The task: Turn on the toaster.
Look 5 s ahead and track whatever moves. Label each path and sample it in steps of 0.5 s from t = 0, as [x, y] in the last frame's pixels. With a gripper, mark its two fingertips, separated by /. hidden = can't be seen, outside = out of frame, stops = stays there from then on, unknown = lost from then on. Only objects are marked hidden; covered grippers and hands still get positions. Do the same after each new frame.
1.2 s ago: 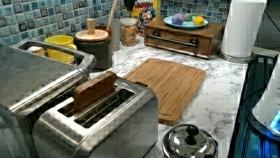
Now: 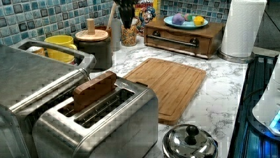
brown toast slice: [95, 95] [95, 95] [95, 95] [95, 95] [95, 95] [95, 95] [96, 98] [96, 105] [96, 105] [94, 110] [94, 113]
black robot gripper: [126, 28]/[129, 28] [146, 60]/[149, 59] [154, 71]/[159, 71] [137, 57]/[142, 57] [137, 68]/[142, 68] [138, 75]/[143, 75] [140, 81]/[144, 81] [143, 91]/[147, 92] [141, 88]/[145, 89] [139, 95]/[143, 95] [138, 99]/[142, 99]

